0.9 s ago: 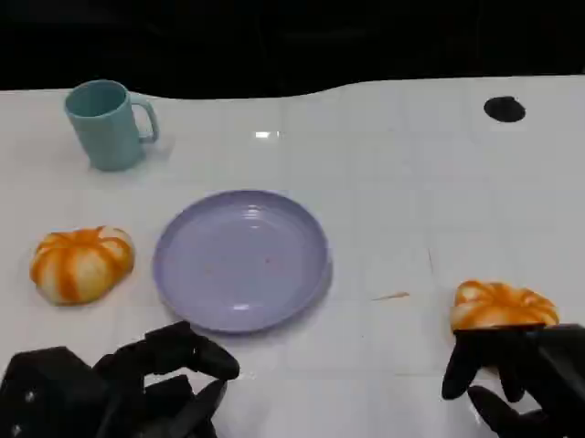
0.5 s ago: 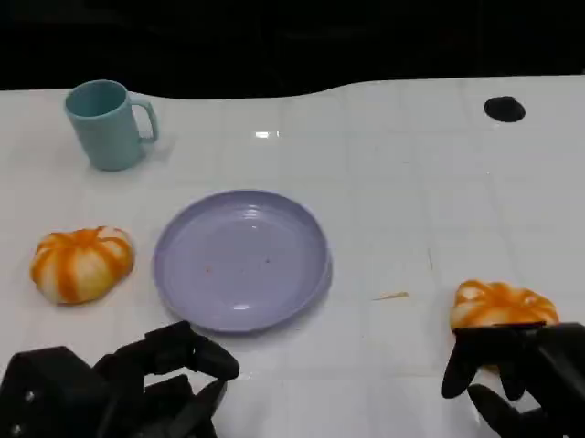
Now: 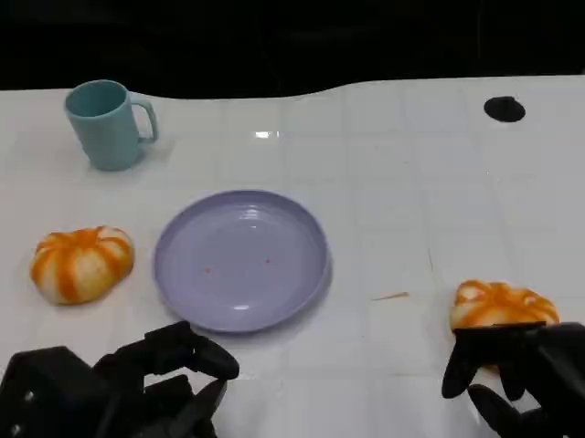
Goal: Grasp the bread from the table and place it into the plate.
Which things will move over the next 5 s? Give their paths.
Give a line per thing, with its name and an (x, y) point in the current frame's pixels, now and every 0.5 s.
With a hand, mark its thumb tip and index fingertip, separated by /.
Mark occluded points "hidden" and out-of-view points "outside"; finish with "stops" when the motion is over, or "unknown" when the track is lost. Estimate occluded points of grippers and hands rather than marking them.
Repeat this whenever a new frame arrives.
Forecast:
orange-striped bread roll: (504, 325) (504, 325) (504, 325) (504, 325) (504, 325) (500, 314) (496, 296) (480, 286) (432, 265) (383, 245) (335, 228)
left robot hand: (222, 383)/(235, 371) (222, 383)/(235, 371) (223, 384)/(236, 372) (223, 384)/(236, 372) (224, 385)/(236, 373) (226, 385)/(238, 374) (229, 385)/(241, 374) (233, 386)/(245, 376) (235, 388)/(247, 377) (238, 389)/(250, 379) (241, 391)/(253, 380)
right robot hand: (472, 388)/(448, 393) (479, 375)/(443, 346) (499, 380)/(453, 302) (507, 384)/(459, 286) (505, 377)/(461, 289) (498, 356)/(459, 282) (487, 332)/(458, 269) (467, 323)/(441, 263) (418, 304)/(395, 247) (369, 286)/(348, 232) (320, 271)/(301, 219)

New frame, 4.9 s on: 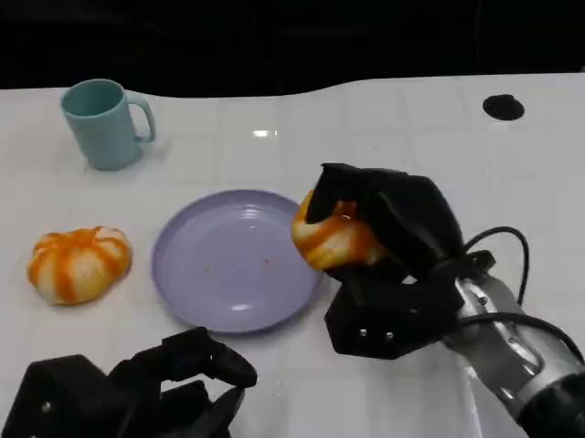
orange-striped bread roll: (345, 228) (298, 229) (265, 259) (245, 277) stops
left robot hand: (239, 391)/(252, 380) (245, 391)/(258, 381) (247, 393)/(259, 382) (249, 393)/(261, 382) (246, 392)/(259, 381) (242, 390)/(255, 379) (239, 390)/(251, 379) (235, 391)/(248, 380) (234, 389)/(246, 379) (230, 386)/(242, 375) (226, 387)/(238, 377)
right robot hand: (329, 271)/(311, 219) (285, 269)/(264, 218) (263, 273)/(241, 208) (249, 271)/(225, 195) (262, 273)/(235, 187) (312, 298)/(279, 212) (379, 332)/(345, 263) (435, 339)/(410, 328) (473, 378)/(445, 381) (480, 385)/(457, 394) (474, 381)/(452, 391)

